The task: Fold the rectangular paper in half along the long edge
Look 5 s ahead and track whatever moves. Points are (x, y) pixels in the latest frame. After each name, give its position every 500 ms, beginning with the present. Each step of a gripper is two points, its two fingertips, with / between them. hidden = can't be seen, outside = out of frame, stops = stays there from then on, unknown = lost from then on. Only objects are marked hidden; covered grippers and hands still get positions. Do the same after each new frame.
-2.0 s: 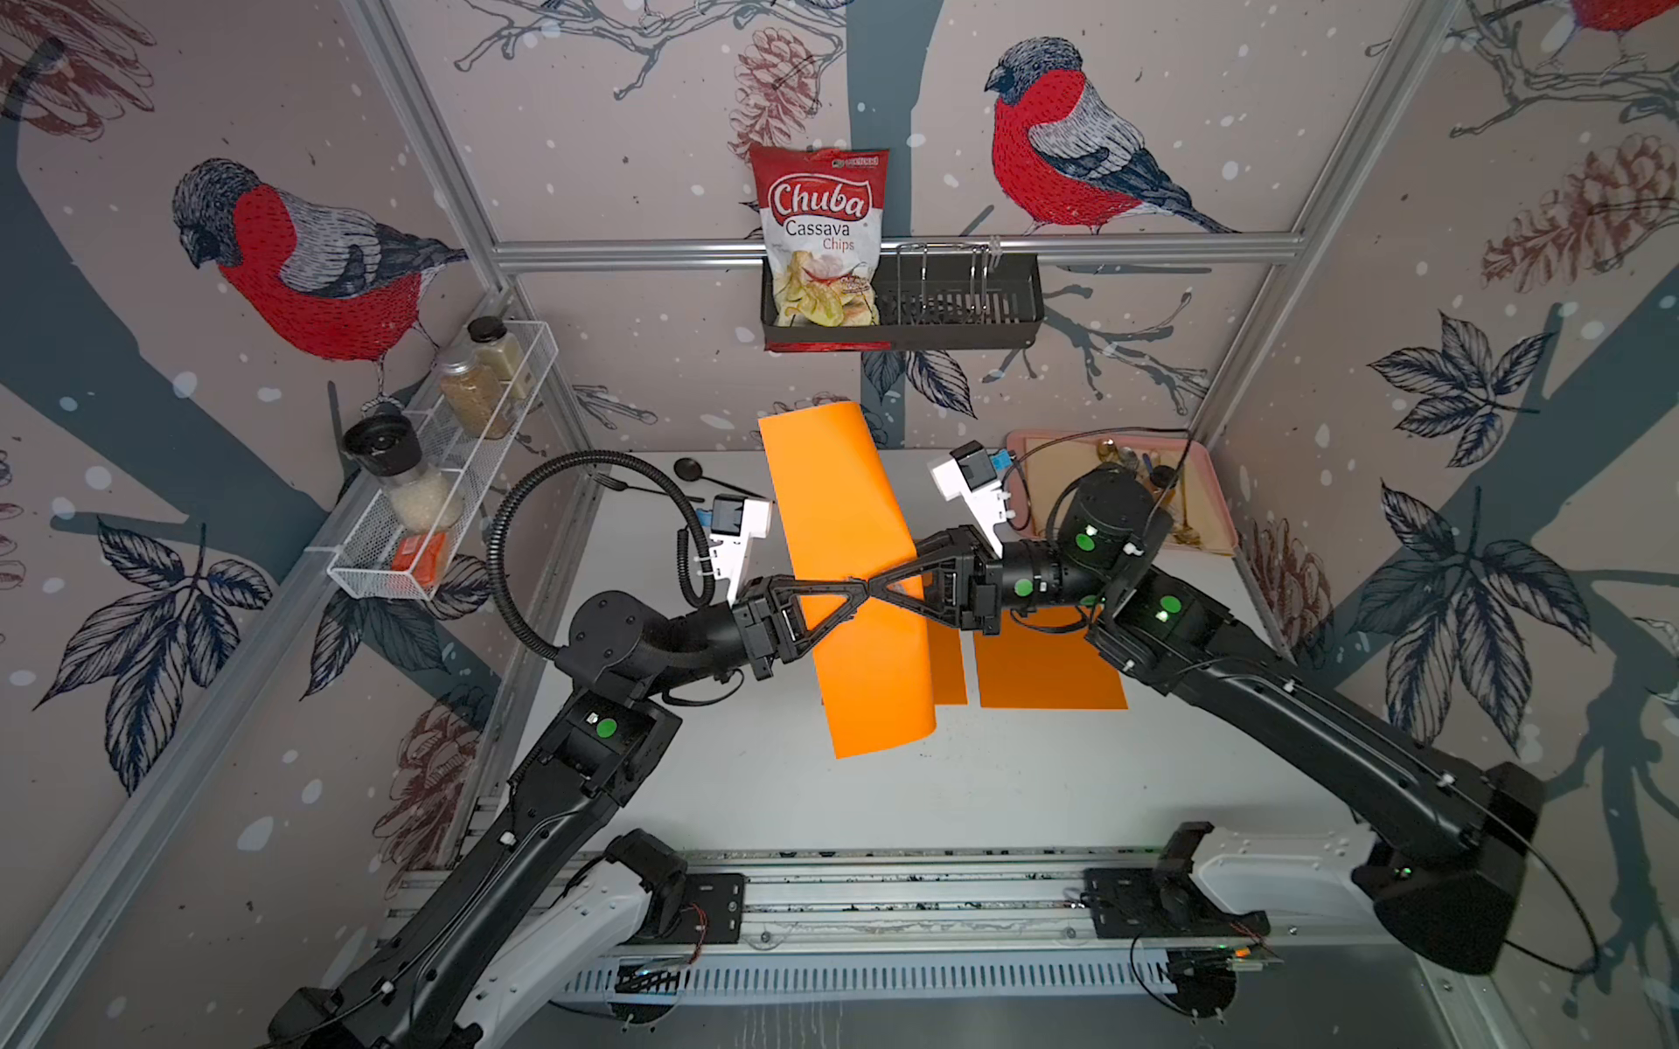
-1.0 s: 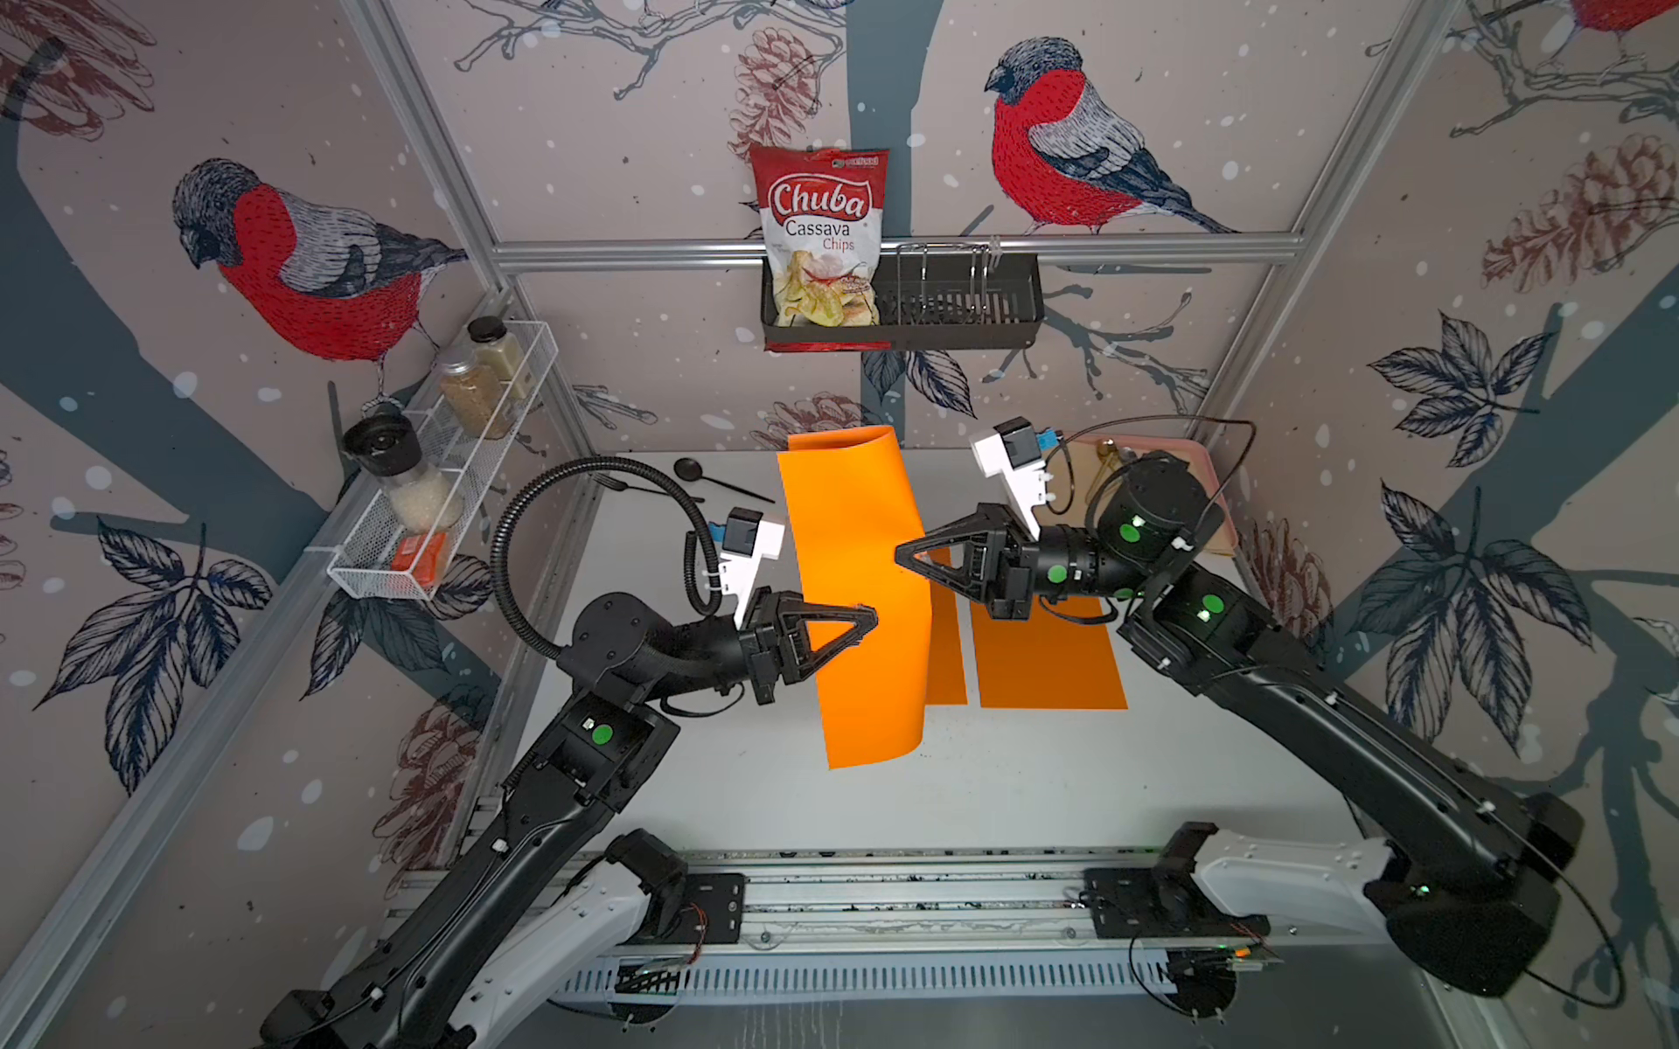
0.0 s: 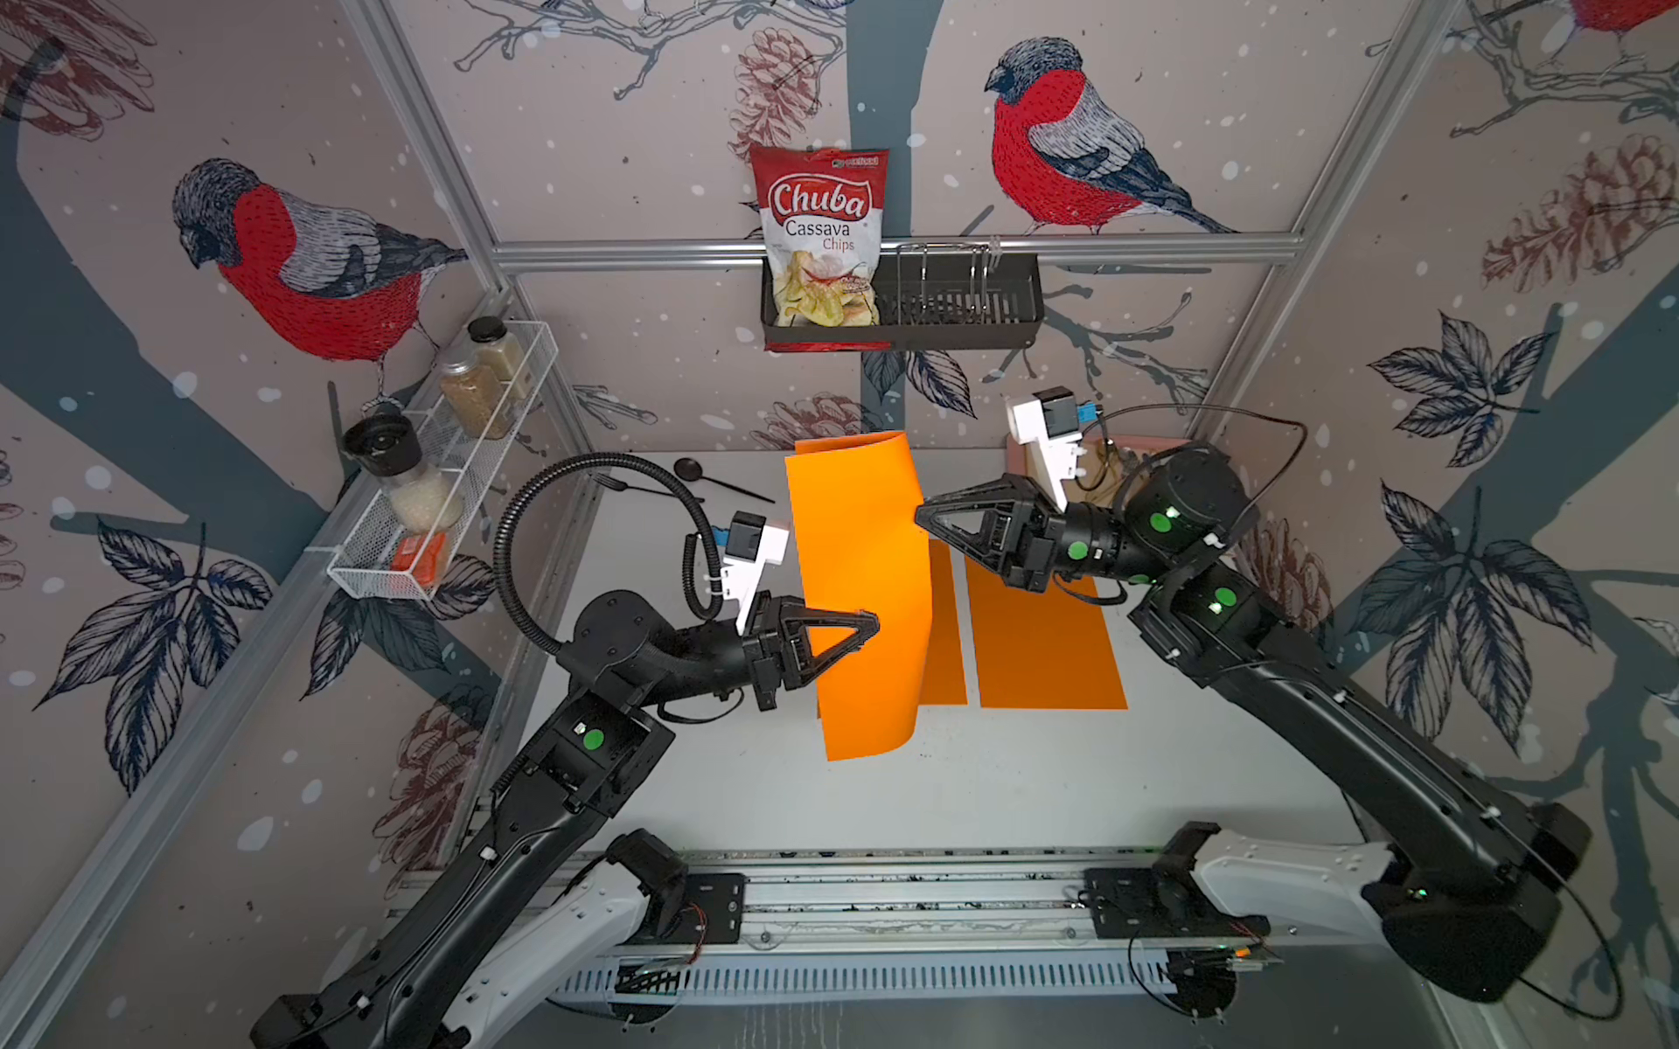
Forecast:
robot's left gripper: (875, 624)/(875, 624) (878, 626)/(878, 626) (883, 630)/(883, 630) (885, 635)/(885, 635) (887, 640)/(887, 640) (885, 640)/(886, 641) (887, 627)/(887, 628) (885, 609)/(886, 609) (888, 599)/(888, 600) stops
robot's right gripper: (918, 512)/(917, 509) (919, 497)/(919, 496) (921, 478)/(921, 477) (916, 465)/(916, 464) (920, 451)/(920, 451) (932, 454)/(927, 443) (923, 531)/(916, 501) (914, 568)/(914, 568) (927, 585)/(927, 585) (931, 603)/(931, 603) (935, 622)/(934, 615)

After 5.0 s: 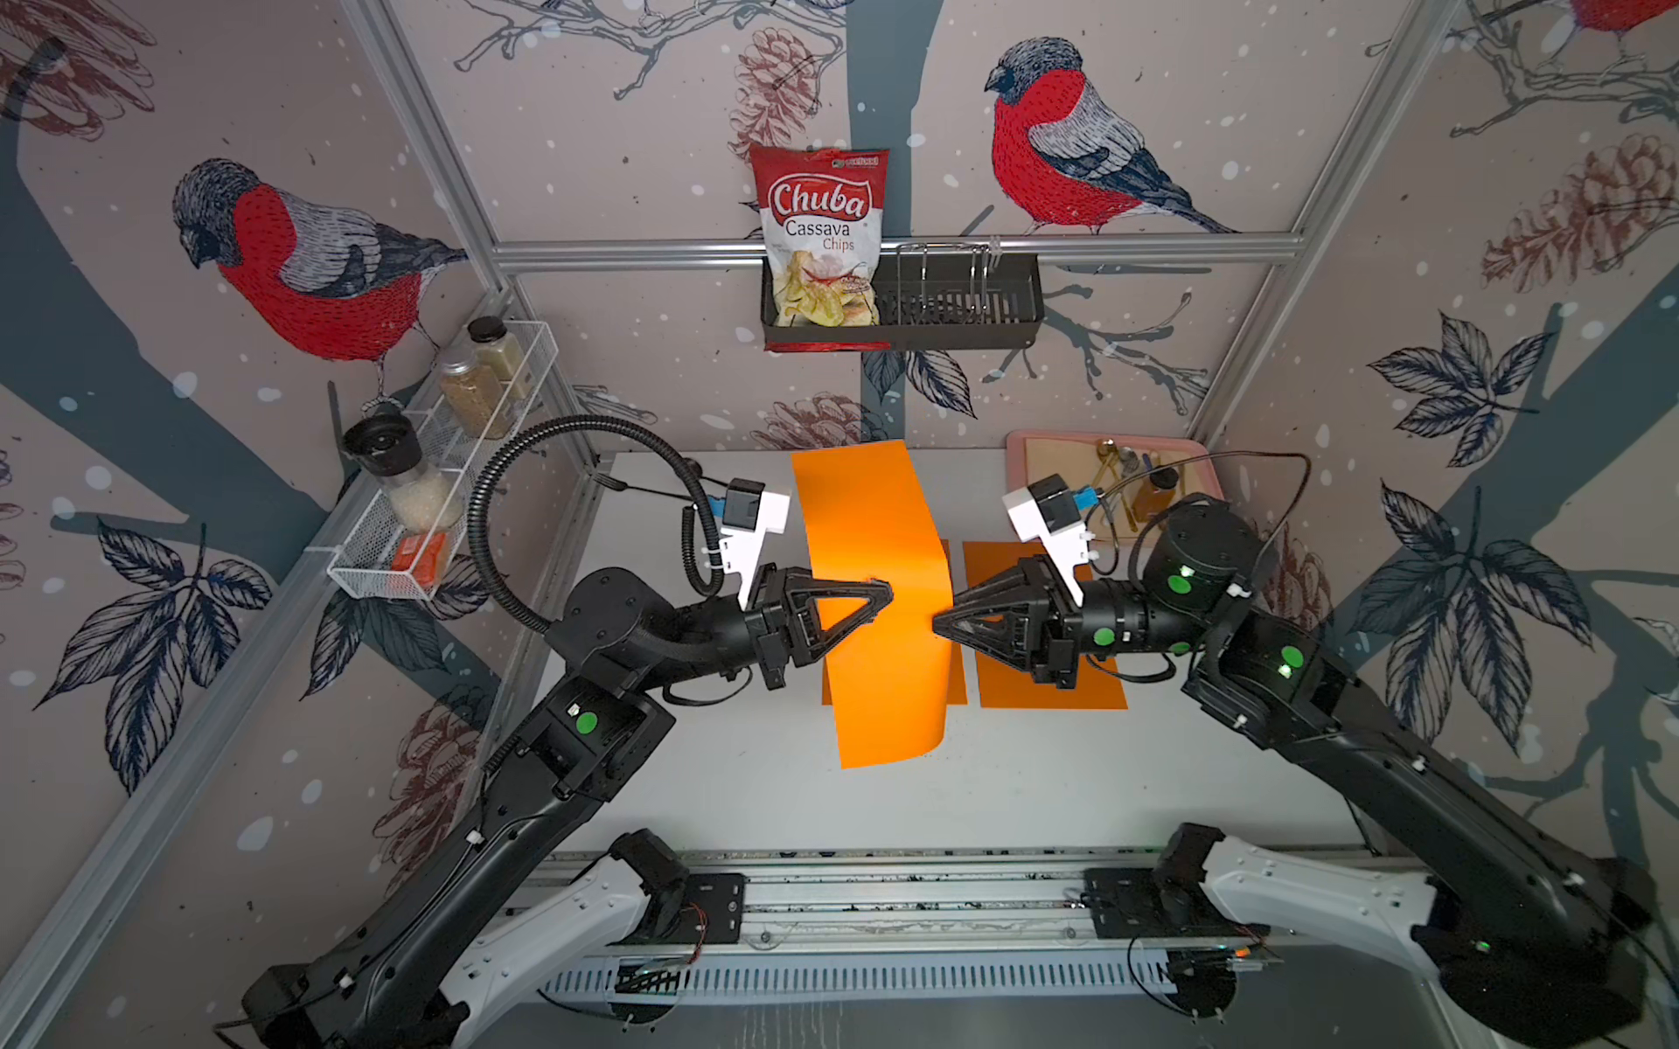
orange paper sheet: (881, 590) (879, 588) (879, 586) (879, 586) (879, 586) (881, 581) (879, 574) (881, 574) (881, 571) (879, 563) (872, 529)
robot's left gripper: (887, 593)/(887, 593) (885, 589)/(885, 590) (885, 588)/(885, 588) (884, 588)/(884, 588) (885, 585)/(886, 586) (887, 582)/(887, 583) (885, 582)/(885, 583) (885, 582)/(885, 582) (885, 579)/(885, 580) (886, 578)/(886, 578) (884, 542)/(885, 543)
robot's right gripper: (935, 622)/(934, 615) (941, 629)/(940, 625) (944, 646)/(942, 639) (944, 655)/(943, 654) (942, 673)/(941, 671) (945, 683)/(944, 679) (945, 688)/(945, 686) (952, 696)/(952, 695) (956, 706)/(956, 705) (959, 710)/(959, 709) (998, 731)/(987, 666)

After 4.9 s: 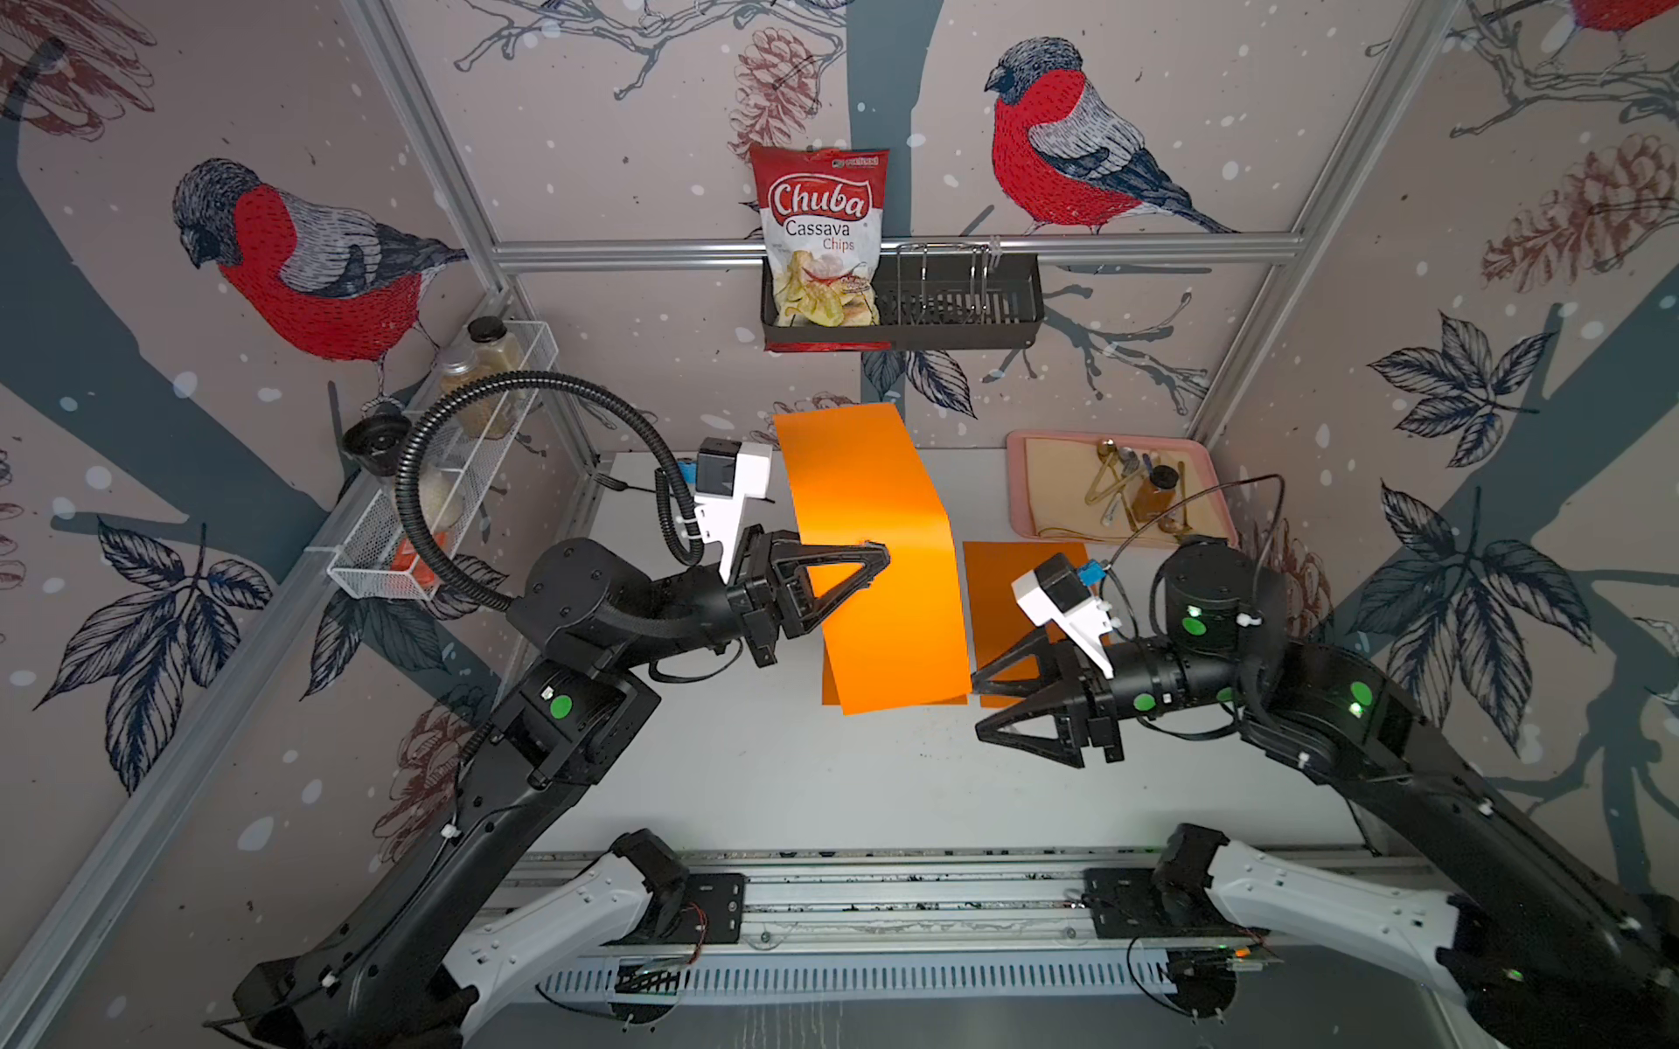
orange paper sheet: (879, 551) (846, 480) (810, 522) (780, 584) (759, 611) (753, 609) (789, 602) (798, 601) (798, 601) (790, 603) (763, 614)
robot's left gripper: (884, 555)/(884, 556) (864, 473)/(864, 473) (820, 513)/(821, 512) (787, 593)/(788, 593) (752, 619)/(757, 616) (719, 602)/(733, 597) (704, 595)/(710, 593) (813, 603)/(814, 602) (812, 614)/(812, 614) (794, 628)/(794, 627) (749, 647)/(750, 646)
robot's right gripper: (979, 730)/(972, 687) (1002, 582)/(1029, 527) (958, 548)/(1002, 552) (965, 552)/(1012, 558) (970, 556)/(1016, 561) (974, 552)/(1020, 556) (979, 549)/(1027, 555) (983, 546)/(1031, 552) (984, 554)/(1033, 560) stops

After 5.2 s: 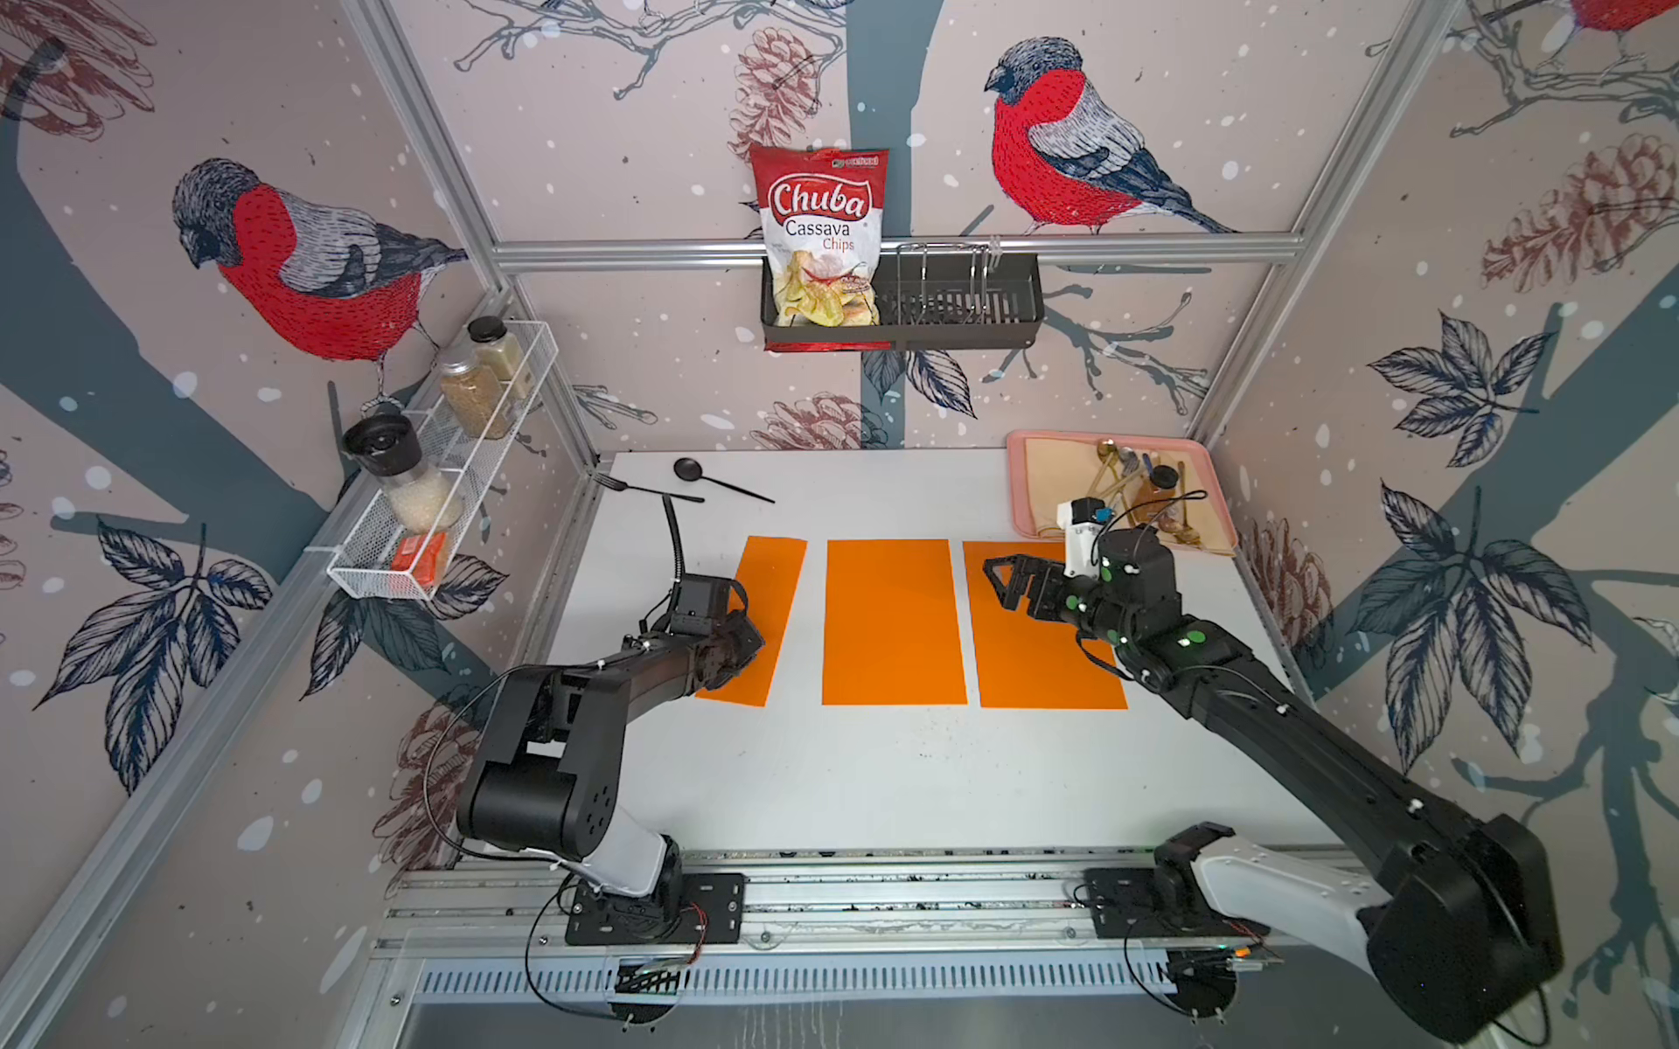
robot's left gripper: (748, 647)/(749, 647) (753, 638)/(754, 638) (766, 605)/(773, 600) (818, 587)/(818, 587) (822, 608)/(823, 607) (824, 610)/(824, 609) (826, 615)/(826, 615) (829, 618)/(829, 618) (834, 620)/(835, 620) (840, 621)/(840, 621) (856, 621)/(856, 621)
robot's right gripper: (987, 565)/(1037, 573) (987, 568)/(1036, 575) (971, 577)/(1022, 586) (931, 597)/(979, 605) (921, 599)/(969, 607) (917, 608)/(963, 616) (911, 607)/(956, 615) (906, 606)/(947, 615) (897, 604)/(935, 613) (899, 610)/(928, 618) (890, 609)/(922, 617)

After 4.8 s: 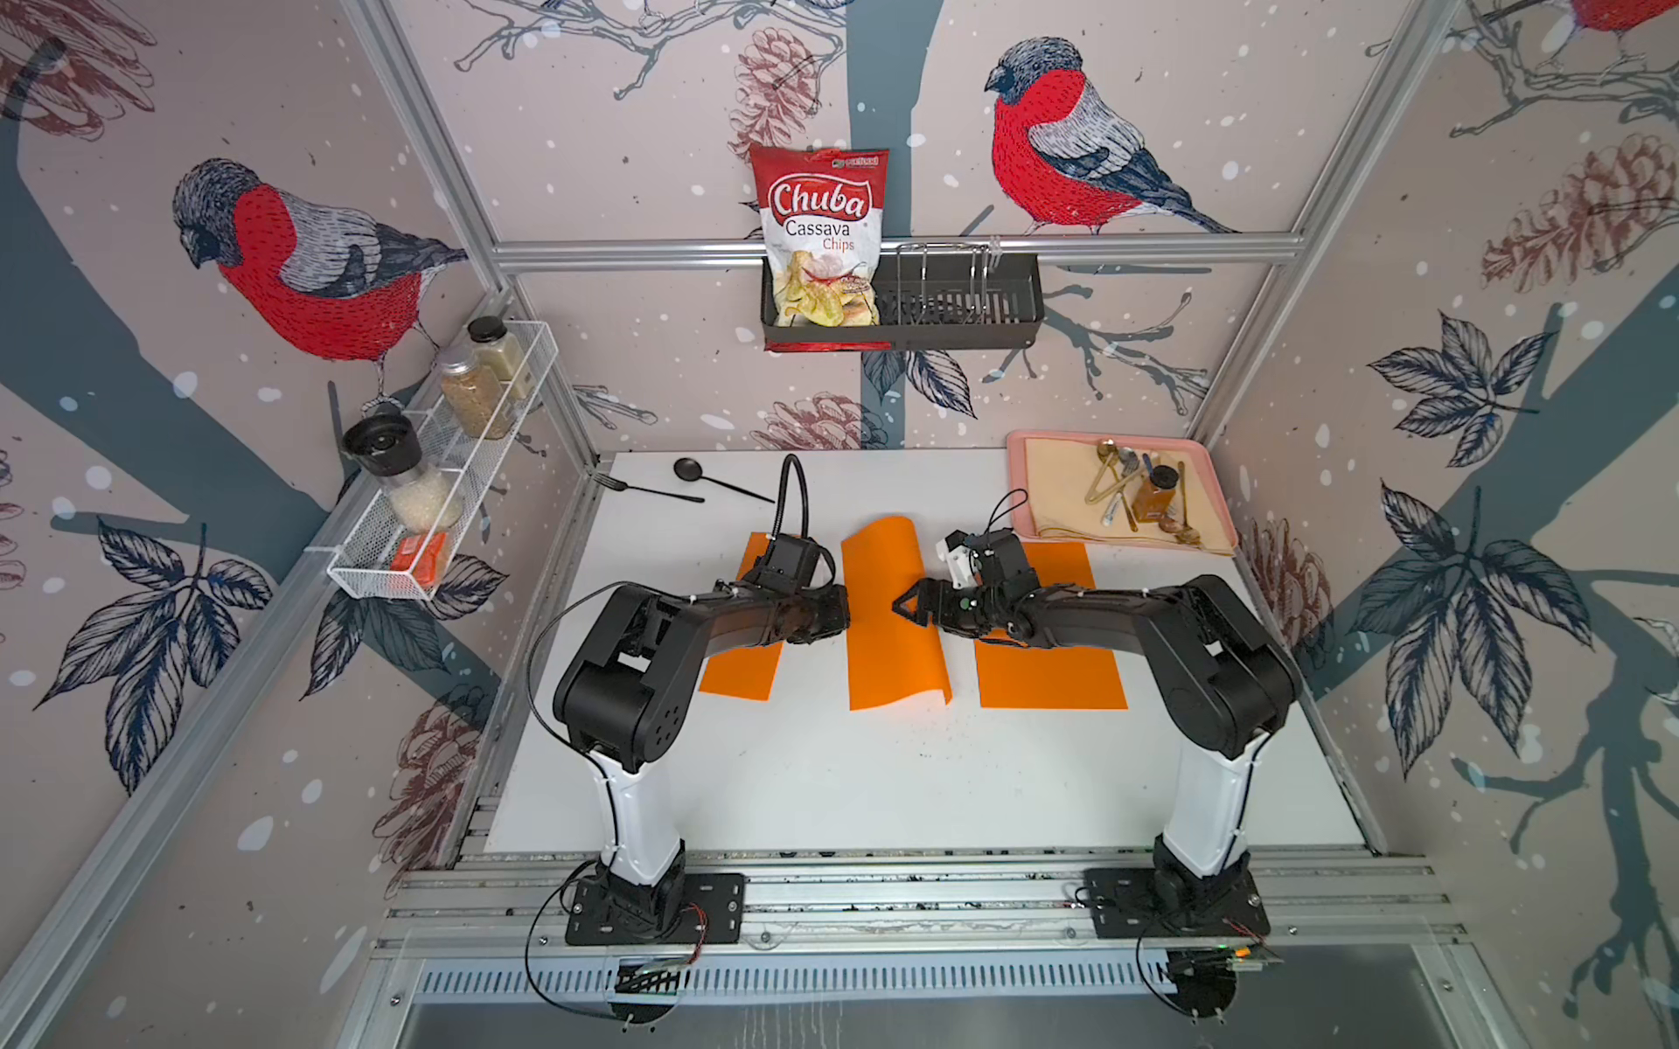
orange paper sheet: (892, 611) (900, 611) (905, 615) (909, 620) (910, 616) (909, 595) (908, 575) (917, 531) (929, 518) stops
robot's left gripper: (847, 622)/(847, 622) (860, 621)/(861, 621) (871, 624)/(871, 624) (877, 629)/(878, 629) (881, 638)/(882, 638) (881, 617)/(882, 617) (833, 541)/(837, 540) (831, 520)/(838, 519) (884, 508)/(890, 509) (899, 519)/(906, 519) (908, 529)/(922, 528)
robot's right gripper: (894, 609)/(925, 618) (889, 609)/(919, 617) (889, 615)/(914, 624) (892, 623)/(910, 631) (892, 622)/(902, 628) (889, 617)/(895, 621) (889, 588)/(891, 592) (918, 528)/(909, 529) (937, 513)/(927, 515) stops

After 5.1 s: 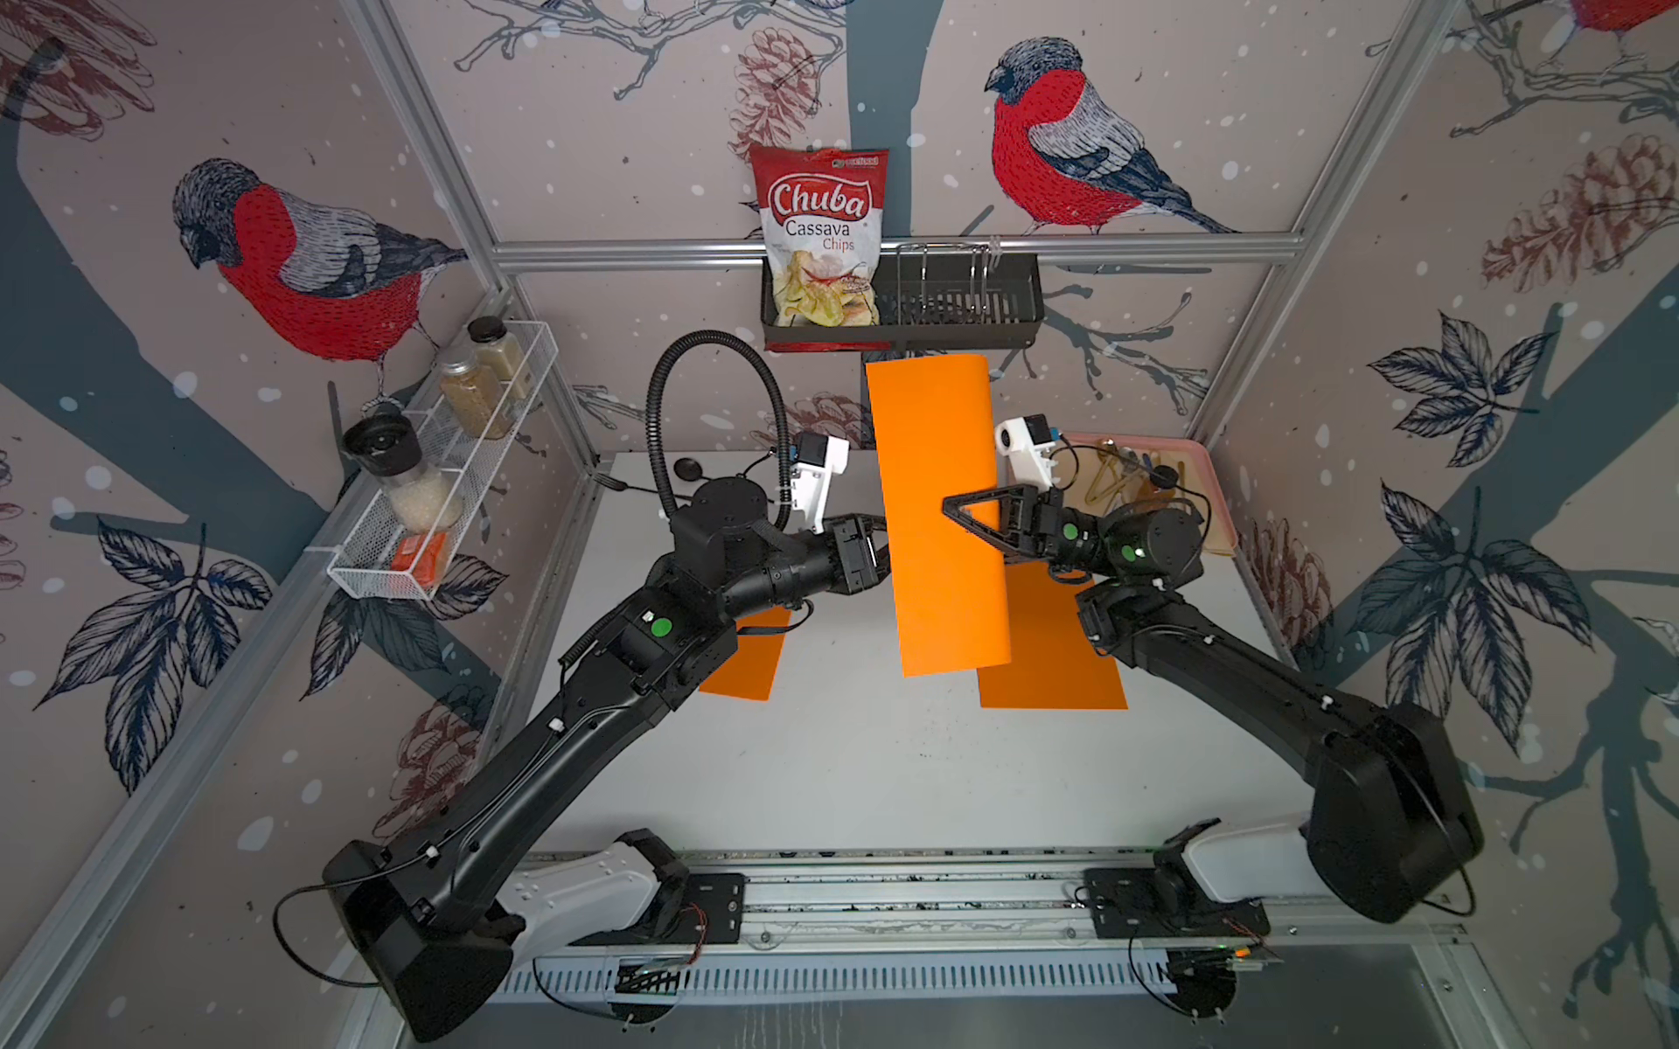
orange paper sheet: (939, 514) (934, 514) (945, 510) (956, 506) (963, 503) (964, 504) (965, 510) (965, 512) (965, 514) stops

